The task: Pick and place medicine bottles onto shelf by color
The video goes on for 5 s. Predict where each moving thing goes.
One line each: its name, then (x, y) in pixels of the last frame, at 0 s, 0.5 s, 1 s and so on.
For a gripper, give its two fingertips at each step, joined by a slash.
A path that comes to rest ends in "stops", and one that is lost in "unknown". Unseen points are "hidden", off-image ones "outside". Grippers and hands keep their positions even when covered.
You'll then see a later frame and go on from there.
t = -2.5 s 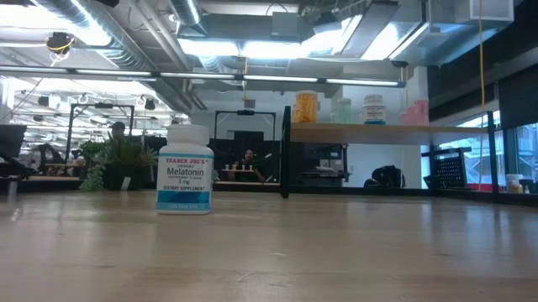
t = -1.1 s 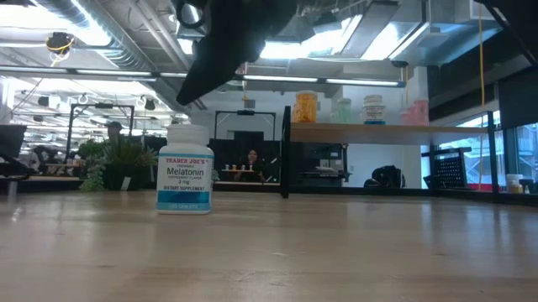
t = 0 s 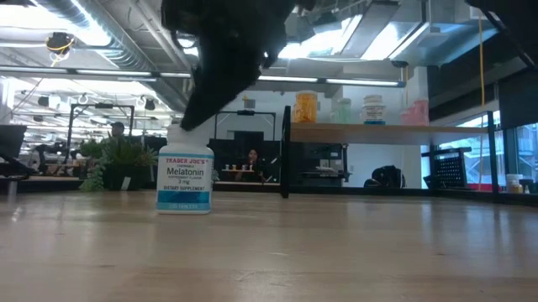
white and blue melatonin bottle: (185, 169) (185, 169) (189, 169) (228, 116) (268, 50) (317, 7) (366, 3) (385, 34) (385, 57) (382, 76) (379, 95)
robot's left gripper: outside outside outside outside outside outside outside outside (156, 6)/outside stops
robot's right gripper: (186, 117)/(184, 124) (189, 145)/(187, 148) (193, 146)/(190, 148) (225, 98)/(214, 107) (271, 19)/(257, 39) outside outside (389, 15)/(387, 23) (376, 50)/(375, 55) (378, 80)/(376, 83) (378, 84)/(375, 87)

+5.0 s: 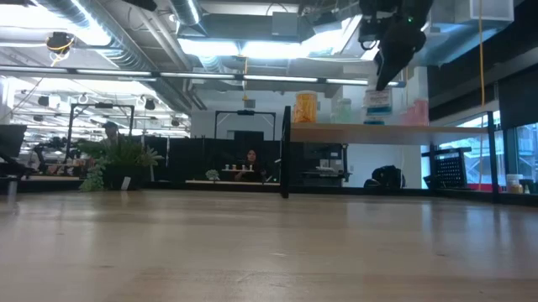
white and blue melatonin bottle: (379, 95) (378, 99) (377, 103) stops
robot's left gripper: (156, 9)/outside (155, 10)/outside (155, 10)/outside (155, 11)/outside (154, 12)/outside (154, 12)/outside (154, 12)/outside (154, 12)/outside (150, 15)/outside (153, 15)/(154, 4) outside
robot's right gripper: (378, 84)/(375, 87) (375, 90)/(372, 92) (376, 91)/(373, 93) (376, 92)/(373, 94) (377, 95)/(374, 95) (377, 95)/(374, 95) (376, 94)/(373, 95) (373, 81)/(370, 83) (373, 41)/(371, 46) outside outside

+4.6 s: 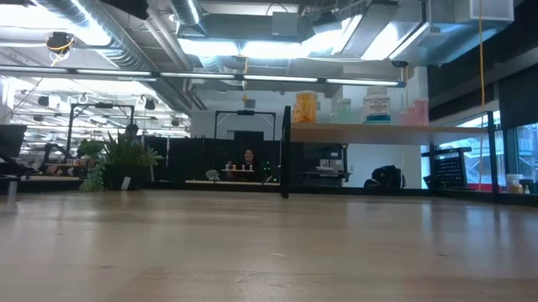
robot's left gripper: (148, 18)/(148, 10) outside outside outside outside (80, 16)/(80, 16) (92, 31)/(92, 31) (96, 31)/(96, 31) stops
robot's right gripper: outside outside outside outside outside (519, 14)/(519, 14) outside/(502, 0) outside stops

